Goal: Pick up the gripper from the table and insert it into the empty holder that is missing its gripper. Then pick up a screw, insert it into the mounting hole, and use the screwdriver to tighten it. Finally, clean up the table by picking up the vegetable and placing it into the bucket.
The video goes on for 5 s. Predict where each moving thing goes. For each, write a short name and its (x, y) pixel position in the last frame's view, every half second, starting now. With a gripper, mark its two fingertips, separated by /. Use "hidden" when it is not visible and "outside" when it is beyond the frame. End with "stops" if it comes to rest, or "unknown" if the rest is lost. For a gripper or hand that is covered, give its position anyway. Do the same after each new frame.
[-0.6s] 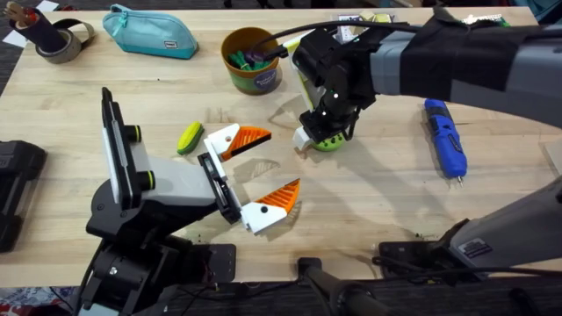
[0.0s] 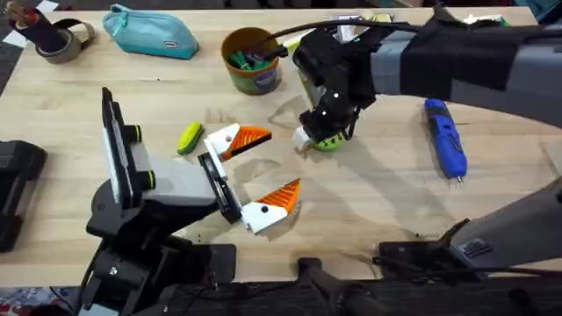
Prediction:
robot's right gripper: (307, 143)/(324, 135) (312, 130)/(329, 121) (328, 124)/(350, 115) (342, 149)/(364, 142) (339, 152)/(360, 146) (336, 148)/(356, 142) (325, 143)/(344, 137) (323, 144)/(341, 139) (322, 142)/(341, 137) (322, 142)/(340, 137) (326, 141)/(336, 138)

